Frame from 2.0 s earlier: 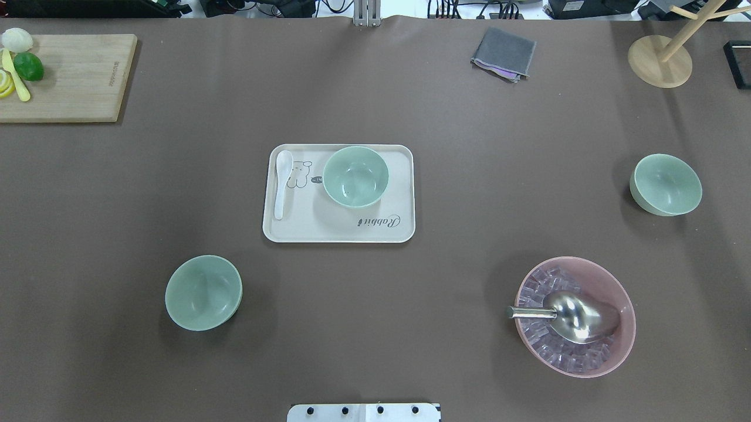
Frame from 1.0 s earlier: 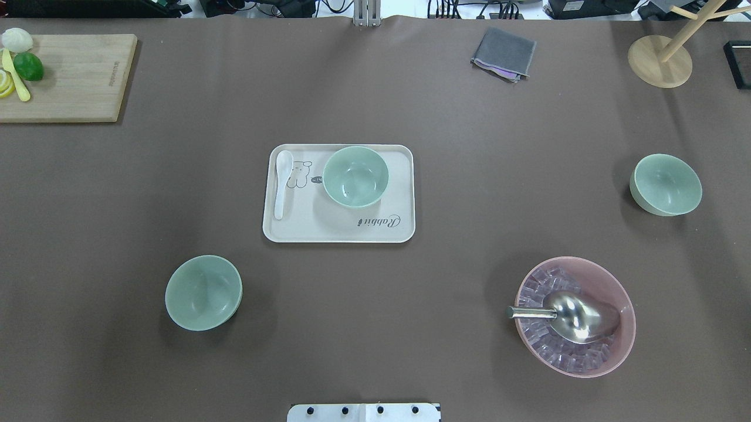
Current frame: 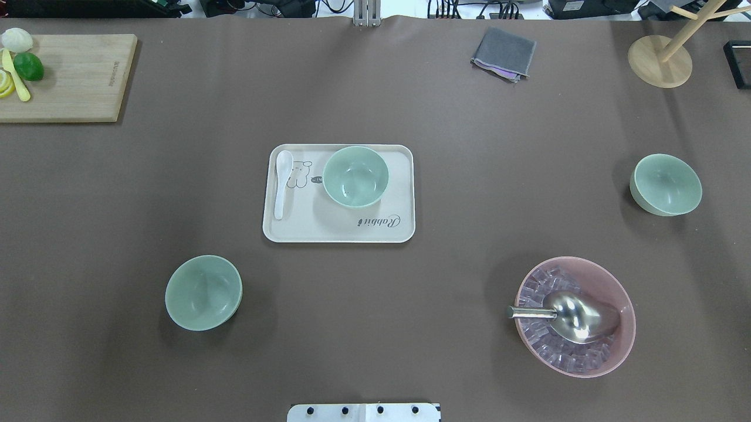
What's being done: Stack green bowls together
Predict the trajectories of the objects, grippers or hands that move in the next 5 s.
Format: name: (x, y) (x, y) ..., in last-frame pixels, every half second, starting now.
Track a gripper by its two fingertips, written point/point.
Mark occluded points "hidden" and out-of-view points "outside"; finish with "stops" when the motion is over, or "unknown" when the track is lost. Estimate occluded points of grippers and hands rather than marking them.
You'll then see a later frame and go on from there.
robot's left gripper: outside outside outside outside outside outside outside (33, 168)/(84, 162) (109, 234)/(161, 227) (141, 272)/(189, 267) (155, 292)/(198, 289)

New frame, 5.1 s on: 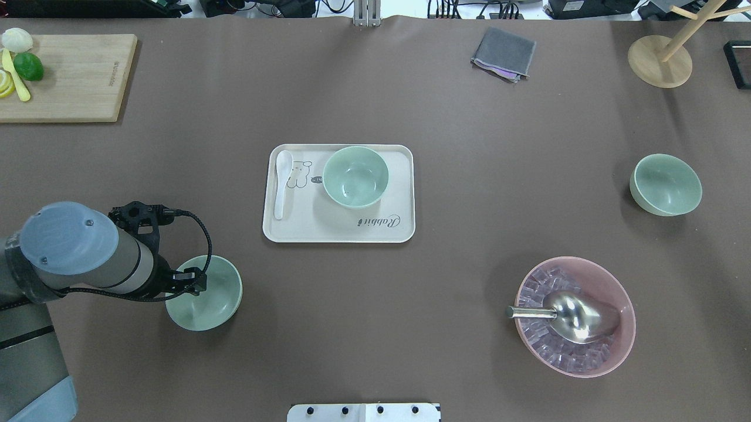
green bowl: (204, 293) (206, 293) (207, 290) (208, 258) (227, 210) (277, 178) (290, 169) (291, 168) (300, 164) (321, 155) (343, 147)
green bowl: (665, 185) (665, 185) (665, 185) (665, 185) (665, 185) (665, 185) (665, 185) (665, 190) (663, 186) (656, 166) (650, 145)
robot's left gripper: (155, 293)/(197, 290) (155, 295)/(192, 292) (171, 296)/(178, 295) (151, 264)/(153, 263) (197, 210)/(200, 210) (237, 185)/(240, 184) (250, 177)/(253, 176) (250, 176)/(253, 175) (250, 175)/(253, 175) (281, 162)/(283, 161) (307, 153)/(309, 152)
robot's right gripper: outside outside outside outside outside (697, 155)/(737, 151) (673, 180)/(710, 175) (682, 188)/(697, 185) (690, 187)/(692, 187) (682, 153)/(684, 153) (675, 143)/(677, 143)

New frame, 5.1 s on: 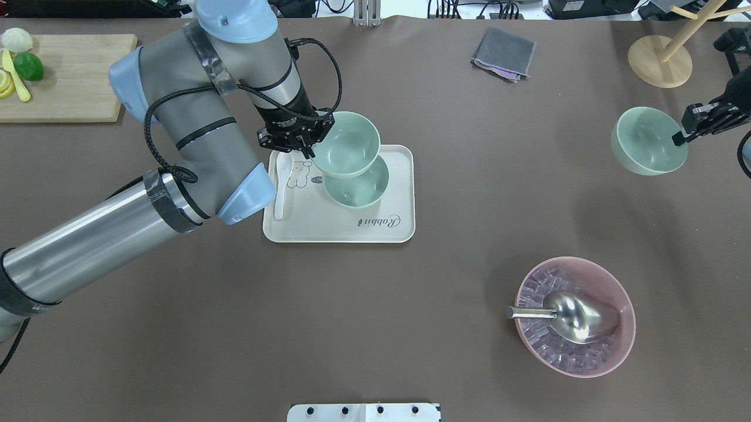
green bowl: (346, 145) (352, 157) (355, 165) (356, 168) stops
robot's left gripper: (309, 154)/(311, 154) (319, 172)/(321, 171) (320, 177)/(322, 176) stops

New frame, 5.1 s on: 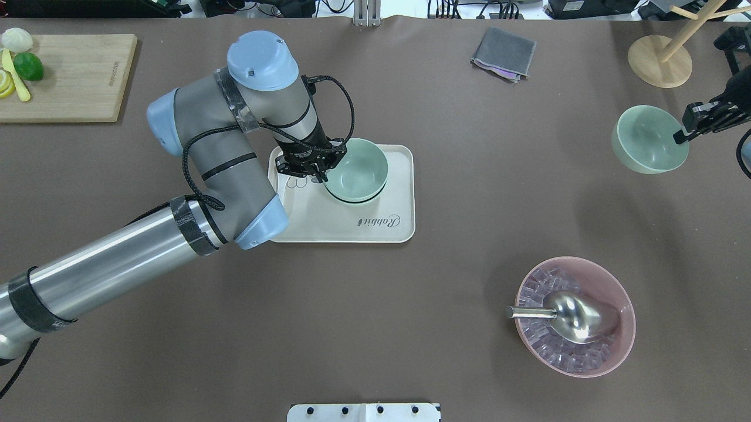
green bowl: (650, 140) (650, 140) (650, 140) (650, 140) (650, 140) (650, 140) (650, 140) (650, 140) (648, 138) (633, 127) (617, 116)
robot's left gripper: (322, 179)/(324, 178) (322, 179)/(324, 178) (324, 179)/(326, 178) (324, 181)/(326, 180) (324, 181)/(326, 180) (324, 179)/(326, 179) (323, 180)/(325, 179) (322, 179)/(324, 179) (322, 179)/(324, 178) (314, 180)/(331, 175) (297, 171)/(339, 157)

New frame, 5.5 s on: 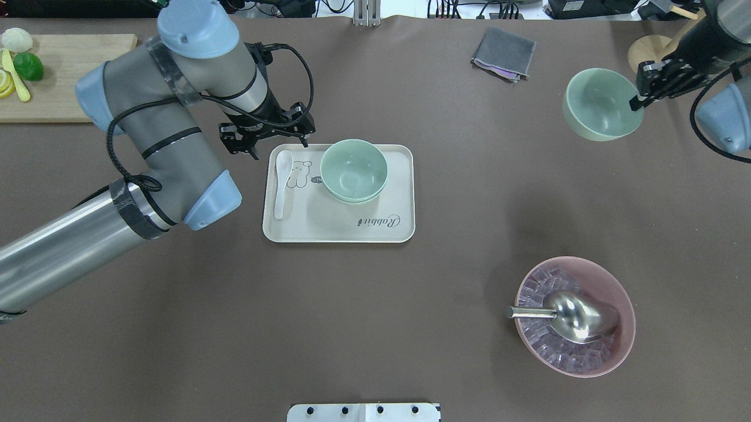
green bowl: (602, 104) (464, 135) (383, 157) (356, 162) stops
robot's left gripper: (249, 152)/(294, 142) (174, 135)/(221, 132) (150, 137)/(197, 135) (150, 137)/(197, 134) (150, 137)/(197, 135) (150, 137)/(197, 135) (151, 137)/(198, 134) (153, 137)/(199, 135) (153, 137)/(199, 135) (152, 135)/(199, 133) (127, 130)/(175, 127)
robot's right gripper: (617, 108)/(619, 108) (494, 140)/(497, 141) (420, 165)/(422, 166) (389, 169)/(391, 170) (388, 170)/(390, 170) (387, 177)/(389, 177) (386, 175)/(388, 175) (385, 172)/(387, 172) (385, 170)/(388, 171) (372, 157)/(409, 163) (412, 143)/(458, 152)

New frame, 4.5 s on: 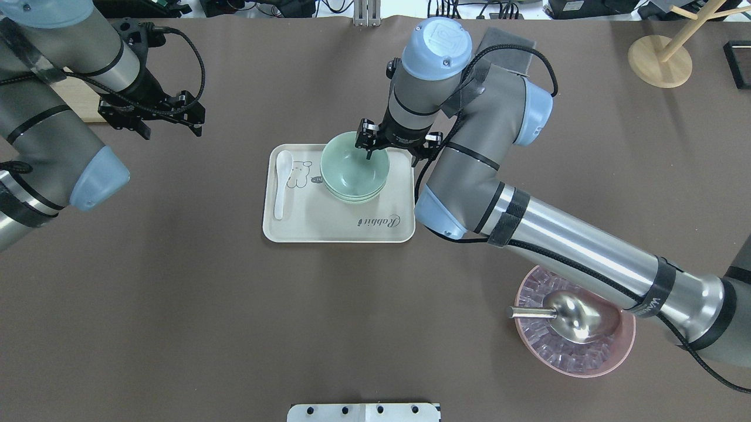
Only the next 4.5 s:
robot's left gripper: (152, 135)/(198, 133) (127, 130)/(175, 127) outside/(45, 112) outside outside outside outside stops
robot's right gripper: (372, 157)/(409, 163) (413, 143)/(459, 152) (556, 144)/(605, 141) (721, 160)/outside outside outside outside stops

